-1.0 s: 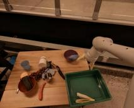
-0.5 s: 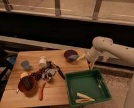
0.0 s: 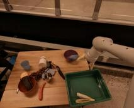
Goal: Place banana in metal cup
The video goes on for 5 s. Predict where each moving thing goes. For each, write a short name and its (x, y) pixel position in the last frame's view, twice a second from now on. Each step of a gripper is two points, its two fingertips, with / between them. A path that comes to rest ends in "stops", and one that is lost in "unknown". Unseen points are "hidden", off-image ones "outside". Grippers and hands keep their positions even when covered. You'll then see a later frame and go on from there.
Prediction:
robot's right gripper: (79, 61)/(91, 69) (79, 61)/(91, 69) (79, 61)/(91, 69) (79, 62)/(91, 69) (81, 68)/(94, 75) (80, 76)/(94, 83) (81, 76)/(94, 84) (79, 77)/(93, 84) (80, 82)/(94, 90) (80, 87)/(94, 96) (78, 90)/(92, 100)

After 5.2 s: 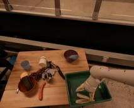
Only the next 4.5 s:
pale yellow peeled banana: (84, 99) (80, 98) (81, 91) (74, 80) (66, 70) (60, 71) (54, 72) (47, 73) (42, 74) (44, 74)
robot's right gripper: (78, 91)/(91, 100) (81, 95)/(86, 99) (83, 91)/(84, 91) (82, 77)/(83, 77) (70, 69)/(71, 70) (71, 69)/(72, 70) (63, 69)/(64, 69) (50, 71)/(52, 72) (39, 73)/(51, 72) (40, 69)/(55, 69)

